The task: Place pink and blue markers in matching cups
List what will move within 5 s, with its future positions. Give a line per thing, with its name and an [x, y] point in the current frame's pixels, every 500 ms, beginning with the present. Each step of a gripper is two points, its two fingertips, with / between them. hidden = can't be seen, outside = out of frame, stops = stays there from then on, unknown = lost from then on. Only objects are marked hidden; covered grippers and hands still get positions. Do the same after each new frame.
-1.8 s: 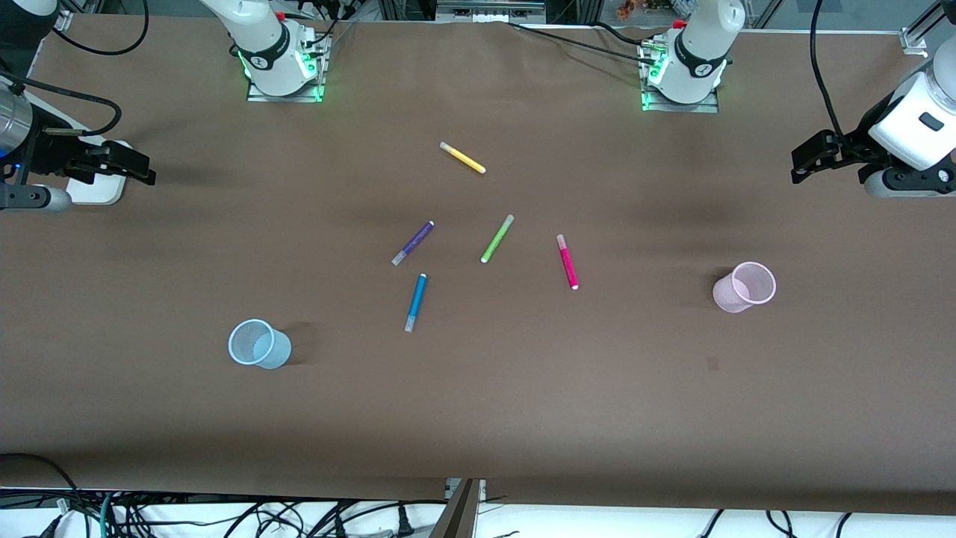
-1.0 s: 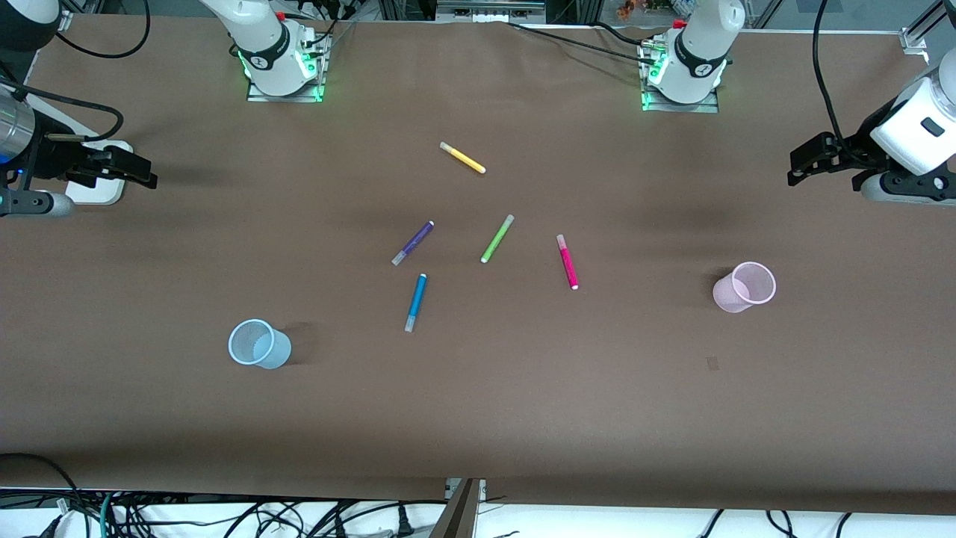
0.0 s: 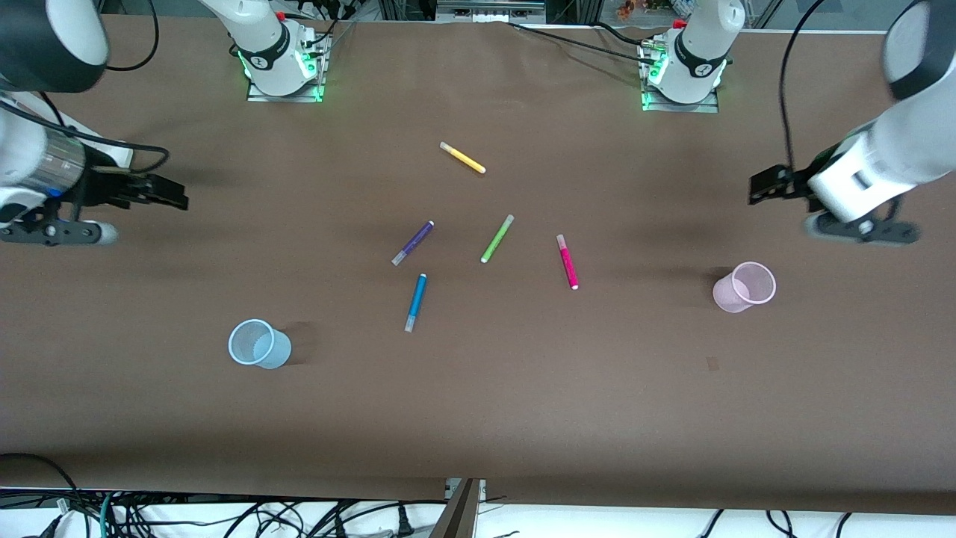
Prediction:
blue marker: [415, 302] [415, 302] [415, 302] [415, 302] [415, 302] [412, 302] [409, 302] [402, 304] [344, 303] [288, 302] [276, 308]
pink marker: [568, 262] [568, 262] [568, 262] [568, 262] [568, 262] [566, 261] [564, 260] [563, 260] [563, 261] [568, 261] [590, 256]
robot's left gripper: [753, 198]/[808, 205] [653, 235]/[701, 242] [582, 251]/[624, 254] [552, 246]/[590, 243] [545, 245]/[581, 243] [552, 245]/[566, 244] [563, 236]/[572, 236] [597, 232]/[607, 233] [556, 245]/[575, 247] [551, 241]/[566, 243] [555, 241]/[562, 241]
robot's right gripper: [129, 203]/[182, 204] [217, 240]/[267, 243] [289, 270]/[333, 278] [332, 283]/[373, 292] [365, 288]/[402, 300] [383, 291]/[419, 301] [396, 296]/[417, 302] [397, 305]/[403, 307] [351, 305]/[359, 307] [276, 300]/[284, 302] [256, 306]/[261, 310]

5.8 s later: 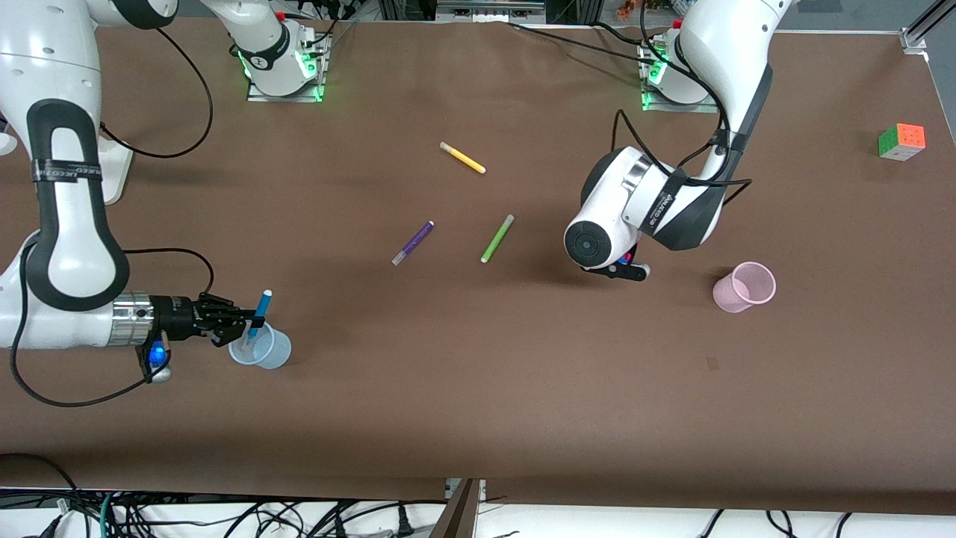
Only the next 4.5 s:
blue marker: [257, 317] [254, 320] [261, 343] stops
pink marker: [623, 250] [673, 257] hidden hidden [768, 272] [750, 288] stops
robot's left gripper: [636, 213]/[644, 214] [706, 215]/[714, 219] [782, 229]/[789, 235] [804, 237]/[810, 244] [796, 247]/[804, 257] [780, 231]/[809, 263] [752, 209]/[799, 228] [736, 227]/[789, 233] [776, 262]/[832, 261] [809, 199]/[872, 197]
robot's right gripper: [260, 316]/[263, 321] [258, 317]/[260, 322] [252, 312]/[258, 328] [197, 285]/[209, 297] [99, 224]/[141, 233] [72, 201]/[127, 209] [91, 199]/[144, 204] stops

